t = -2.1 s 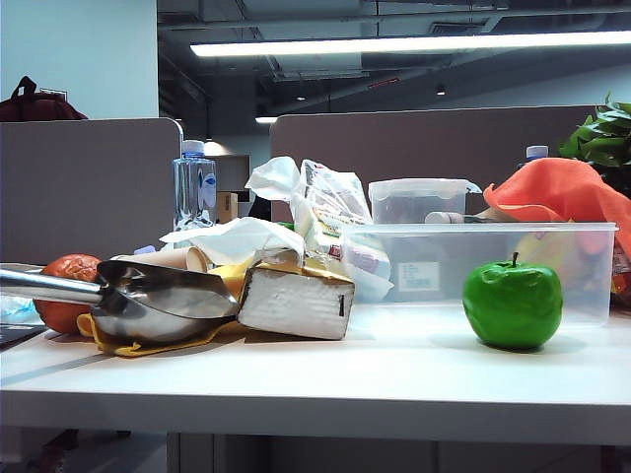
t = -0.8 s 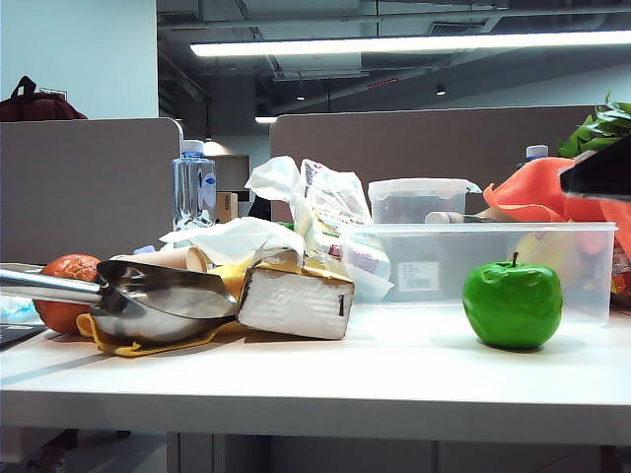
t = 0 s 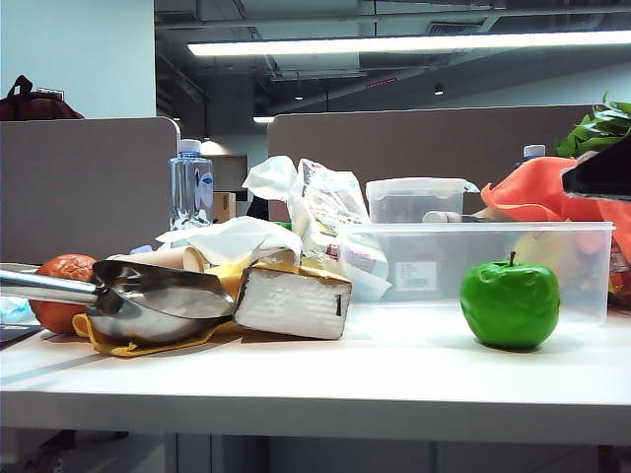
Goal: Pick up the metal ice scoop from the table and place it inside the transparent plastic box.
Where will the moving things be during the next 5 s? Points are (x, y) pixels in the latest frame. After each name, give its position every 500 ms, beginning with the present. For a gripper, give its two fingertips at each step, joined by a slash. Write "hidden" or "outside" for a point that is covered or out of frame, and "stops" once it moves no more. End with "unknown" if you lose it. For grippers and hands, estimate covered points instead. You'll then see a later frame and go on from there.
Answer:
metal ice scoop: (133, 300) (133, 300) (133, 300) (131, 293) (154, 173) (269, 128) (416, 158) (449, 151) (462, 214) (458, 268) (473, 284)
red-orange fruit: (75, 294) (75, 294) (75, 294) (72, 293) (63, 293) (56, 294) (45, 295) (54, 294) (46, 295) (53, 295) (54, 295)
robot's left gripper: outside outside/(39, 122) (3, 307)/(46, 313) (4, 347)/(10, 348) (28, 185)/(35, 187) (183, 93)/(186, 94) (313, 196)/(314, 200) (344, 176)/(345, 181) (360, 223)/(363, 235) (338, 175)/(351, 220) (319, 88)/(321, 89)
robot's right gripper: (559, 183)/(559, 183) (557, 183)/(557, 183) (557, 183)/(557, 183) (557, 183)/(557, 183) (557, 183)/(557, 183) (559, 183)/(559, 183) outside outside outside outside outside

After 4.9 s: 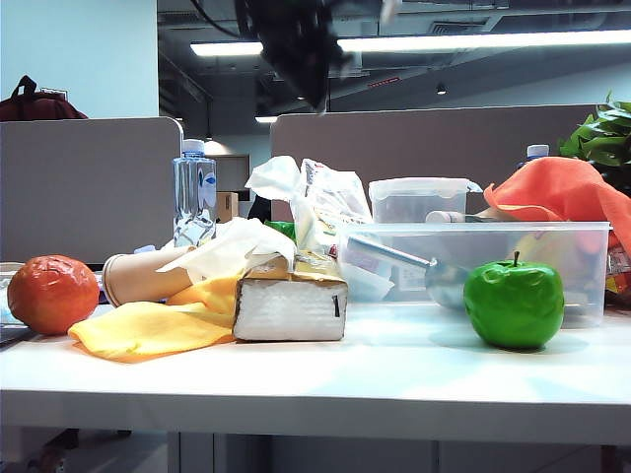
robot's left gripper: (318, 108)/(320, 110) outside outside outside outside outside outside outside outside outside outside

